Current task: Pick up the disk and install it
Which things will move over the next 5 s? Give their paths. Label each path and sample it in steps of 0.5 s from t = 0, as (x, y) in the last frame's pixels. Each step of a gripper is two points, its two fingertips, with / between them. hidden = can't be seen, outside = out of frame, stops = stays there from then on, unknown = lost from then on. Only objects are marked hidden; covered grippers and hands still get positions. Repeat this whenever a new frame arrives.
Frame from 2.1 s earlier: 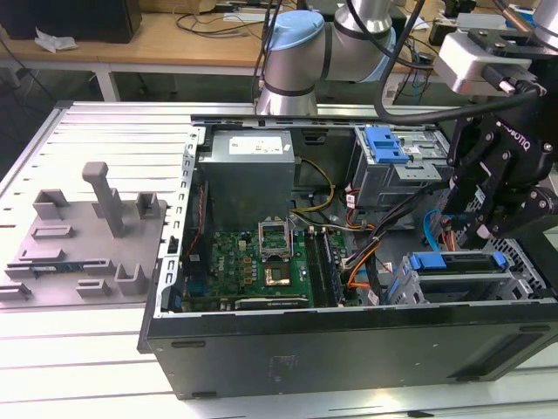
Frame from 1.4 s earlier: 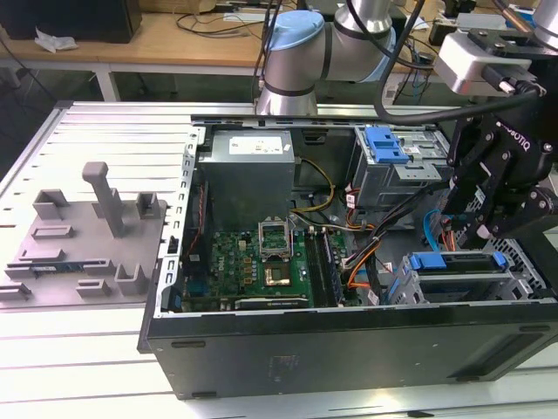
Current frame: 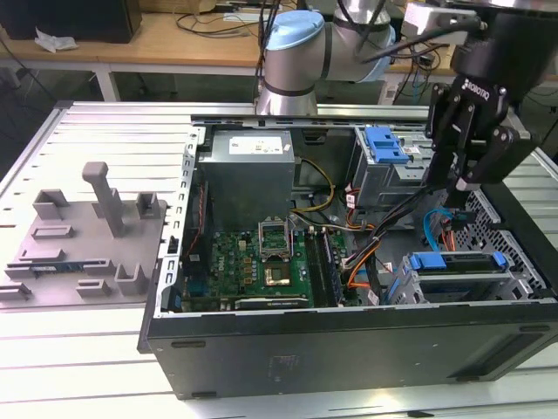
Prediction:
gripper: (434, 184)/(451, 206) (437, 186)/(456, 202) (443, 189)/(465, 201) (446, 190)/(470, 201) (465, 189)/(490, 200) (470, 188)/(494, 198) (470, 182)/(493, 192) (469, 185)/(491, 195) (468, 188)/(487, 198) (468, 188)/(487, 197) (464, 194)/(482, 203)

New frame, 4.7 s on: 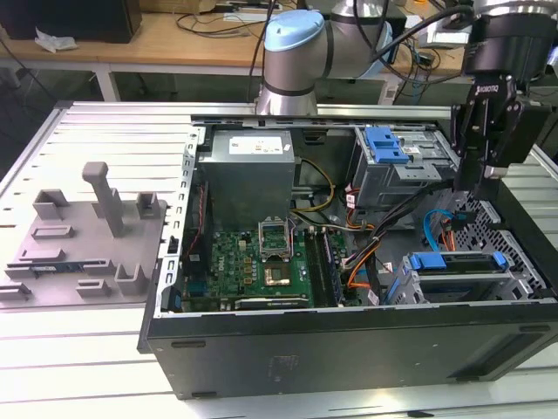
gripper: (466, 190)/(484, 199) (464, 196)/(482, 205) (465, 199)/(479, 207) (464, 204)/(475, 210) (465, 206)/(475, 212) (466, 208)/(477, 214) (465, 209)/(476, 215) (463, 209)/(473, 215) stops

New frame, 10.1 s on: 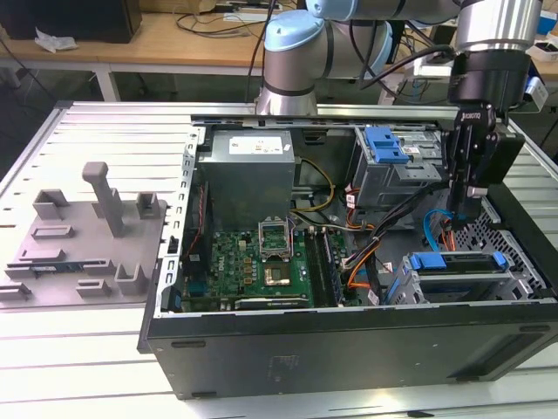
gripper: (459, 212)/(469, 217) (459, 212)/(469, 217) (459, 212)/(469, 217) (459, 212)/(469, 217) (462, 214)/(465, 215) (462, 214)/(465, 215) (462, 214)/(465, 215) (465, 213)/(468, 214) (470, 214)/(473, 215) (473, 218)/(475, 220) (474, 221)/(477, 223)

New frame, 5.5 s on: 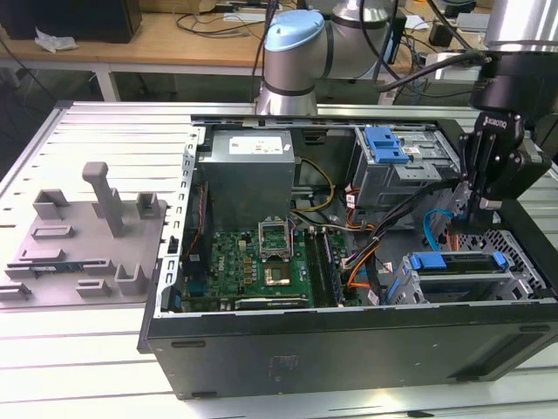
black SATA power connector: (474, 229) (475, 230) (476, 232) (477, 233) (478, 235) (479, 237) (480, 239) (481, 240) (482, 242) stops
gripper: (475, 224)/(478, 227) (476, 227)/(479, 230) (477, 228)/(479, 231) (477, 229)/(480, 232) (478, 230)/(481, 233) (480, 232)/(483, 235) (481, 234)/(484, 238) (480, 235)/(483, 239) (483, 238)/(486, 242) stops

